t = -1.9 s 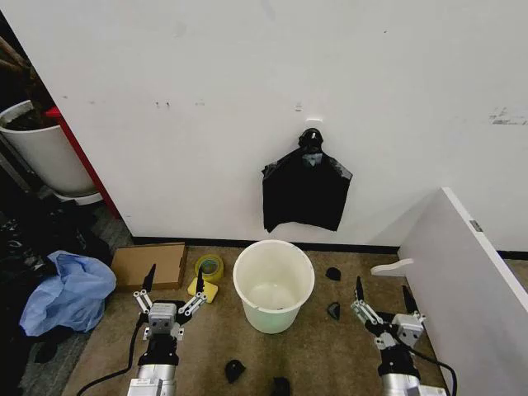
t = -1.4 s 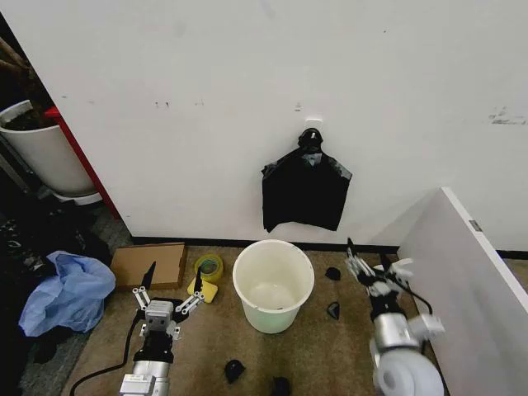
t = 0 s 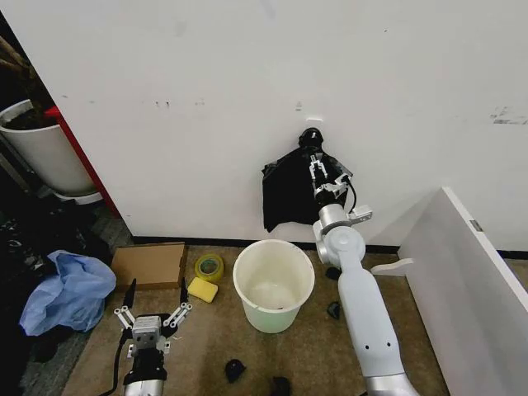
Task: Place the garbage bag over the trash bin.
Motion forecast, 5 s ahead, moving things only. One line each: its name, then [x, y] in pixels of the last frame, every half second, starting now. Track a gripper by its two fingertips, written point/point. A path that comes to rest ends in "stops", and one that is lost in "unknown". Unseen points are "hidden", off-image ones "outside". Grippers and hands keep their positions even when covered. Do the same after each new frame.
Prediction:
black garbage bag: [306, 186] [305, 189] [304, 191] [299, 208] [298, 226] [302, 227] [306, 220] [309, 213] stops
robot's left gripper: [138, 283]/[183, 281] [135, 281]/[181, 279] [143, 280]/[188, 278] [146, 276]/[189, 275] [148, 273]/[190, 273] [149, 273]/[191, 274] [158, 267]/[200, 270] [191, 234]/[229, 245] [260, 204]/[290, 223] [277, 206]/[303, 222] [290, 216]/[301, 222]
robot's right gripper: [313, 164]/[311, 151] [308, 160]/[308, 158] [307, 192]/[306, 192] [292, 233]/[292, 233] [293, 271]/[293, 271] [299, 297]/[299, 297] [303, 280]/[303, 280] [320, 263]/[320, 263] [314, 262]/[314, 262] [319, 259]/[319, 259] [318, 260]/[318, 260]

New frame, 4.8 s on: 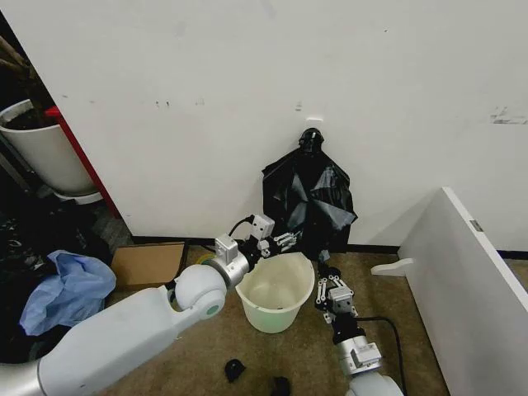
black garbage bag: [309, 211] [309, 211] [306, 210] [292, 212] [291, 214] [293, 215] [290, 217] [283, 224] [275, 234] [266, 244] [269, 253]
robot's left gripper: [285, 214]/[302, 224] [292, 216]/[294, 217] [279, 208]/[279, 208] [275, 215]/[276, 215] [275, 216]/[276, 216] [275, 217]/[275, 217] [266, 217]/[267, 217] [253, 226]/[253, 226] [253, 226]/[253, 226] [239, 215]/[239, 215] [256, 218]/[256, 218]
robot's right gripper: [318, 260]/[318, 260] [319, 260]/[319, 260] [322, 261]/[314, 263] [341, 234]/[313, 243] [328, 212]/[302, 226] [324, 209]/[317, 212] [323, 206]/[323, 206] [317, 217]/[317, 217] [311, 228]/[311, 228] [286, 224]/[286, 224] [312, 217]/[312, 217]

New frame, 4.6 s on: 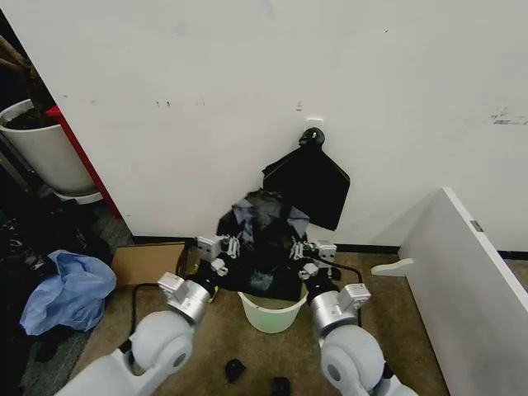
black garbage bag: [264, 246] [270, 255] [276, 265] [275, 271] [272, 280] [269, 291] [267, 291] stops
robot's left gripper: [241, 222]/[241, 222] [256, 220]/[256, 220] [245, 255]/[245, 255] [227, 277]/[227, 277] [223, 297]/[223, 297] [220, 304]/[220, 304] [219, 297]/[219, 297] [211, 293]/[211, 293] [203, 291]/[216, 292] [193, 304]/[222, 306] [196, 314]/[227, 316]
robot's right gripper: [290, 228]/[290, 228] [312, 220]/[312, 220] [308, 256]/[308, 256] [318, 281]/[318, 281] [320, 300]/[319, 300] [318, 309]/[318, 309] [319, 305]/[319, 305] [318, 303]/[317, 303] [325, 305]/[314, 305] [336, 304]/[306, 304] [336, 306]/[306, 304]

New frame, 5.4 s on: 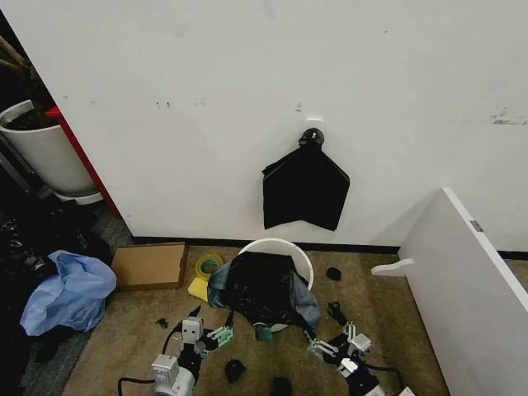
black garbage bag: [263, 291] [270, 286] [262, 292] [254, 296] [253, 296] [255, 293] [256, 293] [256, 293] [256, 293] [256, 293] [248, 290]
robot's left gripper: [201, 310]/[231, 313] [201, 308]/[232, 311] [202, 299]/[232, 303] [177, 292]/[205, 294] [190, 290]/[220, 294] [202, 304]/[233, 309] [188, 317]/[222, 318] [188, 316]/[223, 317] [194, 325]/[229, 325] [195, 329]/[229, 329] [195, 329]/[230, 329]
robot's right gripper: [328, 307]/[303, 314] [346, 289]/[324, 297] [322, 310]/[299, 319] [326, 303]/[303, 310] [321, 304]/[298, 316] [352, 270]/[322, 272] [329, 251]/[306, 254] [312, 245]/[293, 254] [292, 239]/[276, 251] [283, 243]/[277, 249] [281, 248]/[280, 249]

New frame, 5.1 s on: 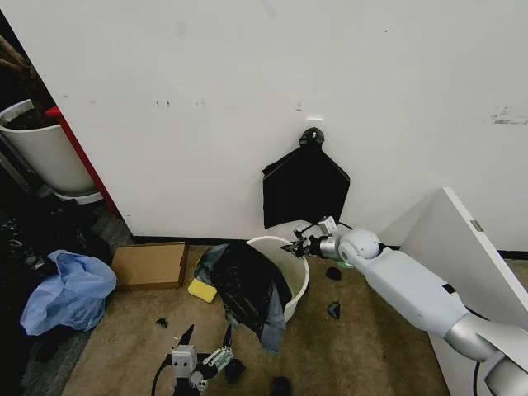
black garbage bag: [247, 290] [252, 271] [253, 274] [254, 276] [255, 276] [255, 276] [255, 276] [255, 276] [255, 277] stops
pale green trash bin: [268, 282] [277, 273] [277, 281] [277, 288] [279, 290] [280, 290] [280, 290] [280, 290] [280, 290] [280, 290] [282, 281]
robot's left gripper: [195, 329]/[229, 329] [196, 323]/[231, 323] [198, 318]/[233, 319] [198, 316]/[233, 316] [201, 303]/[237, 306] [205, 280]/[237, 283] [222, 256]/[249, 257] [237, 261]/[263, 262] [237, 265]/[263, 266] [241, 271]/[255, 270] [246, 273]/[247, 273]
robot's right gripper: [282, 247]/[281, 248] [302, 246]/[302, 246] [312, 263]/[311, 263] [312, 276]/[311, 276] [329, 269]/[314, 267] [352, 267]/[322, 263] stops

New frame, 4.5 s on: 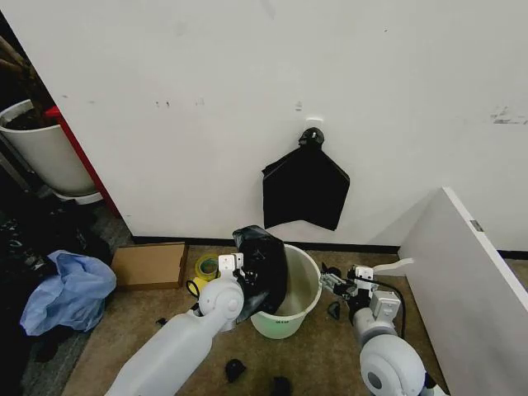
black garbage bag: [258, 277] [258, 273] [258, 269] [258, 269] [258, 275] [259, 281] [268, 279] [262, 286] [262, 291] [265, 294] [267, 297]
pale green trash bin: [280, 290] [282, 281] [284, 271] [285, 267] [283, 273] [280, 280] [266, 273] [265, 275] [267, 280] [270, 283] [273, 286]
robot's left gripper: [241, 271]/[255, 270] [246, 273]/[247, 273] [247, 263]/[247, 263] [247, 254]/[248, 254] [244, 263]/[244, 263] [241, 266]/[242, 266] [229, 264]/[229, 264] [223, 265]/[224, 265] [226, 268]/[227, 268] [232, 272]/[232, 272] [233, 271]/[234, 271]
robot's right gripper: [356, 269]/[324, 265] [356, 268]/[324, 264] [336, 263]/[304, 260] [302, 253]/[270, 259] [292, 261]/[277, 263] [289, 264]/[289, 264] [317, 259]/[317, 259] [310, 255]/[300, 259] [296, 254]/[277, 280] [270, 252]/[259, 285] [262, 264]/[259, 283]

